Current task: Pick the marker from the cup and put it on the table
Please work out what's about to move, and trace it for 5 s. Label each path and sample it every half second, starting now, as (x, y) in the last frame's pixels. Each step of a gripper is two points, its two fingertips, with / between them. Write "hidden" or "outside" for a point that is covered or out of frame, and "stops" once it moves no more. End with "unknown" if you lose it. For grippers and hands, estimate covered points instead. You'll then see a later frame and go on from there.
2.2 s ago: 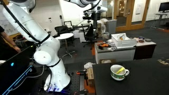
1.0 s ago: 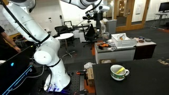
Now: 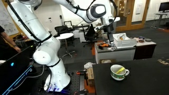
gripper: (113, 46)/(111, 44) (112, 53)/(111, 49) (113, 54)/(111, 50) (114, 57)/(112, 54) (115, 61)/(113, 57) (114, 65)/(112, 60) (117, 68)/(114, 63) (120, 68)/(116, 63) (125, 67)/(120, 62) (123, 68)/(118, 63) (126, 67)/(120, 62)

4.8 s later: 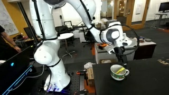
gripper: (125, 67)/(120, 62) (125, 68)/(120, 63) (124, 69)/(119, 64) (124, 70)/(120, 66) (123, 70)/(119, 66) (119, 70)/(116, 66) (118, 71)/(116, 68) (117, 70)/(117, 70) (118, 72)/(116, 68) (118, 73)/(116, 69) (118, 73)/(116, 70)

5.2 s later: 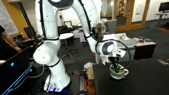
yellow marker: (119, 70) (119, 70) (119, 68) (120, 66) (119, 65) (114, 65) (116, 66) (118, 73) (119, 85) (119, 91) (119, 92)
gripper: (117, 72)/(116, 71) (117, 72)/(117, 71) (119, 69)/(119, 68) (122, 67)/(121, 66) (118, 66)/(117, 65) (113, 66)/(112, 65) (114, 66)/(114, 65) (119, 73)/(119, 71) (115, 83)/(116, 82) (117, 87)/(119, 82) (120, 84)/(123, 77)

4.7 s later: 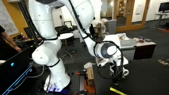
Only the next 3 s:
gripper: (118, 87)/(121, 80) (121, 82)/(124, 75) (126, 75)/(127, 67) (126, 70)/(123, 63) (123, 66)/(117, 59) stops

